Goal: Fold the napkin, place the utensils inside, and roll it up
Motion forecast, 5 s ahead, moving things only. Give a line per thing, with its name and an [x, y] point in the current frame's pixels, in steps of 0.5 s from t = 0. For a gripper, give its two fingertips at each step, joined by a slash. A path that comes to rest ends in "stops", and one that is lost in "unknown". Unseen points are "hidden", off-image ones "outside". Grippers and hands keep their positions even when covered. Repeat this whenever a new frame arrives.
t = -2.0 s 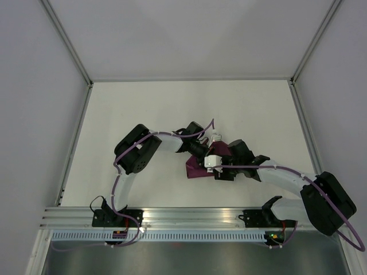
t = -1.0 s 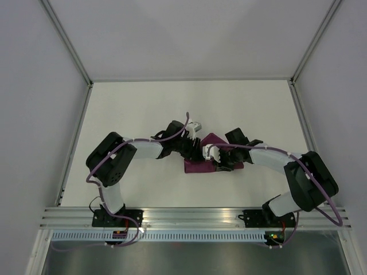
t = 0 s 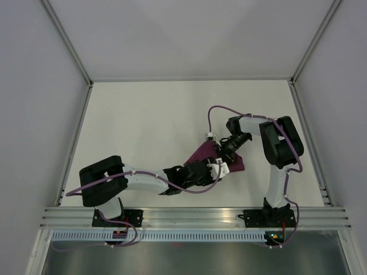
maroon cloth napkin: [213, 159] [214, 161] [216, 162] [218, 162] [217, 163] [217, 162] [216, 161] [215, 160] [214, 159] [216, 162] [220, 166]
robot's left gripper: [212, 164]/[216, 174] [215, 166]/[218, 177] [218, 172]/[218, 175] [218, 171]/[219, 174] [217, 168]/[218, 170] [218, 168]/[218, 169] [218, 169]/[218, 170] [214, 165]/[217, 169] [203, 155]/[207, 159] [188, 138]/[193, 142] [212, 157]/[216, 166]
robot's right gripper: [217, 171]/[217, 169] [219, 174]/[219, 173] [220, 174]/[219, 172] [222, 163]/[222, 156] [232, 152]/[234, 143] [222, 175]/[223, 162] [218, 171]/[218, 163] [217, 170]/[217, 166] [215, 168]/[215, 165] [217, 167]/[217, 166] [222, 176]/[221, 175]

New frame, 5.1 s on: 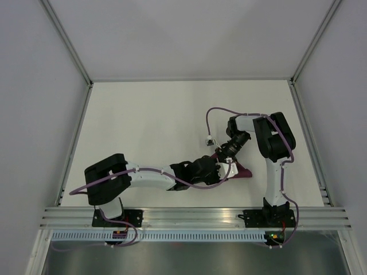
robot's left gripper: [219, 165]/[221, 175] [219, 173]/[221, 184] [221, 175]/[221, 176] [223, 179]/[223, 179] [224, 178]/[224, 178] [221, 175]/[221, 175] [219, 173]/[219, 173] [219, 172]/[219, 172] [219, 172]/[219, 172] [218, 170]/[218, 170] [214, 155]/[217, 156]
robot's right gripper: [222, 177]/[222, 176] [222, 176]/[221, 176] [222, 175]/[222, 175] [223, 174]/[223, 172] [220, 158]/[220, 153] [231, 137]/[234, 129] [237, 156]/[241, 143] [227, 175]/[228, 160] [222, 177]/[222, 163] [221, 171]/[221, 168] [221, 167]/[221, 164]

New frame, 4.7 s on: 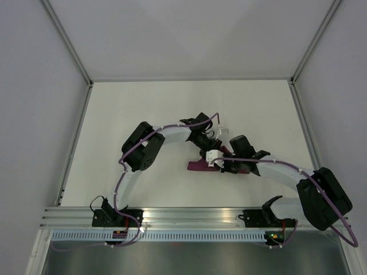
robot's left gripper: [217, 167]/[219, 168] [200, 142]/[204, 143] [200, 147]/[206, 152] [217, 170]/[218, 179] [220, 166]/[220, 175] [221, 171]/[221, 172] [221, 170]/[222, 171] [221, 168]/[221, 168] [220, 165]/[220, 166] [217, 166]/[218, 166] [216, 166]/[217, 167]
robot's right gripper: [220, 169]/[221, 166] [221, 167]/[221, 164] [221, 168]/[220, 166] [221, 172]/[221, 170] [221, 172]/[221, 171] [222, 172]/[222, 169] [226, 163]/[226, 156] [243, 147]/[245, 138] [232, 168]/[234, 153] [224, 172]/[225, 157] [222, 168]/[222, 158]

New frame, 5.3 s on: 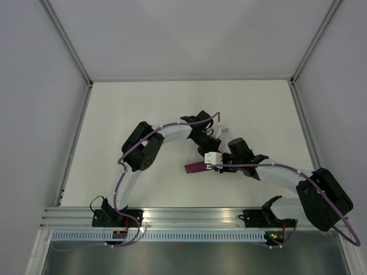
maroon cloth napkin: [215, 163] [212, 160] [211, 156] [210, 154] [211, 156] [212, 160] [213, 161] [213, 161] [213, 161] [214, 159] [215, 157]
robot's left gripper: [214, 165]/[216, 166] [204, 153]/[208, 155] [183, 131]/[189, 134] [196, 139]/[203, 147] [211, 157]/[213, 167] [213, 155]/[214, 164] [211, 158]/[212, 167] [212, 163]/[212, 165] [212, 163]/[213, 165] [213, 161]/[214, 163] [214, 159]/[214, 160]
robot's right gripper: [221, 166]/[221, 161] [219, 164]/[219, 160] [217, 158]/[217, 155] [217, 157]/[217, 155] [218, 162]/[218, 160] [219, 165]/[219, 164] [219, 166]/[219, 165] [219, 166]/[219, 165] [219, 166]/[220, 162] [224, 136]/[228, 128] [239, 137]/[245, 127]

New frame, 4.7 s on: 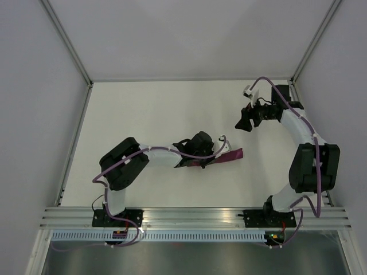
maroon cloth napkin: [215, 158] [216, 155] [216, 156] [216, 158] [215, 160] [215, 159] [210, 152] [201, 143] [193, 137] [188, 133] [184, 131]
robot's left gripper: [213, 160]/[214, 161] [214, 158]/[214, 159] [214, 158]/[214, 159] [214, 160]/[214, 161] [212, 160]/[214, 163] [202, 147]/[207, 150] [182, 119]/[190, 121] [172, 128]/[181, 128] [172, 135]/[181, 134] [175, 132]/[184, 130] [175, 127]/[183, 125]
robot's right gripper: [235, 126]/[241, 118] [239, 147]/[245, 136] [228, 164]/[231, 151] [221, 166]/[222, 153] [220, 161]/[220, 157] [220, 162]/[220, 158] [214, 156]/[215, 154] [203, 148]/[205, 146] [192, 140]/[194, 139] [185, 135]/[187, 135] [182, 133]/[184, 133]

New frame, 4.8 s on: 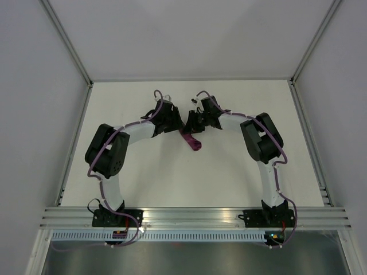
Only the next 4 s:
robot's left gripper: [176, 128]/[184, 125] [177, 125]/[181, 124] [177, 123]/[180, 122] [175, 123]/[181, 121] [174, 122]/[183, 121] [175, 121]/[184, 119] [173, 116]/[183, 114] [157, 113]/[168, 112] [147, 124]/[159, 124]
robot's right gripper: [183, 133]/[185, 133] [179, 133]/[183, 133] [179, 131]/[184, 132] [184, 131]/[189, 132] [186, 131]/[188, 131] [186, 132]/[188, 132] [187, 122]/[190, 123] [213, 107]/[220, 107] [247, 116]/[262, 112]

